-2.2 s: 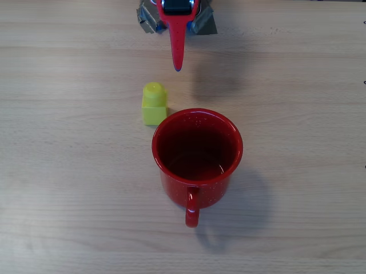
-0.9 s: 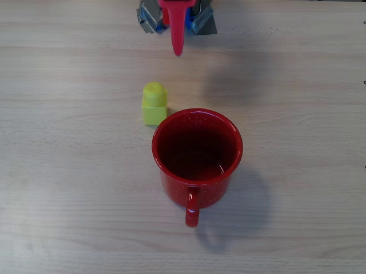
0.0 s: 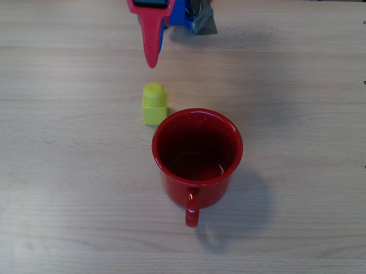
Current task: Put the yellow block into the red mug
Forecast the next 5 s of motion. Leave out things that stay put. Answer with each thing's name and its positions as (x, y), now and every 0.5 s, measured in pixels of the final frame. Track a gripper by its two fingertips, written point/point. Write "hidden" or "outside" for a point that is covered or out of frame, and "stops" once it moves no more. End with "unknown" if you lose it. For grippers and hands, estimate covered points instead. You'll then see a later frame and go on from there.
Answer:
yellow block: (154, 104) (154, 104) (154, 104) (154, 104) (154, 104) (154, 104) (156, 101) (153, 81) (150, 56) (176, 37) (197, 89)
red and blue gripper: (152, 67)/(158, 54) (136, 92)/(149, 56) (137, 107)/(151, 68) (139, 122)/(153, 80) (144, 134)/(155, 90) (146, 137)/(157, 94) (151, 121)/(157, 95) (150, 99)/(154, 78) (147, 75)/(151, 58) (174, 61)/(175, 46) (194, 114)/(194, 93)

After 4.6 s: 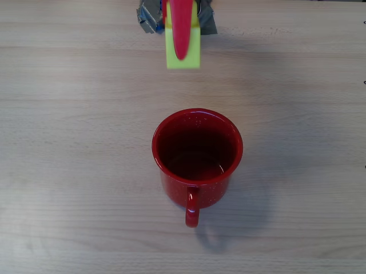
yellow block: (182, 34) (200, 102) (202, 123) (202, 139) (200, 145) (199, 152) (198, 156) stops
red and blue gripper: (181, 59)/(181, 45) (198, 127)/(197, 105) (200, 145)/(199, 120) (198, 146)/(197, 121) (188, 121)/(188, 100) (179, 96)/(180, 79) (174, 77)/(175, 64) (175, 66)/(176, 60) (177, 56)/(177, 55) (178, 53)/(178, 55) (178, 61)/(178, 63)

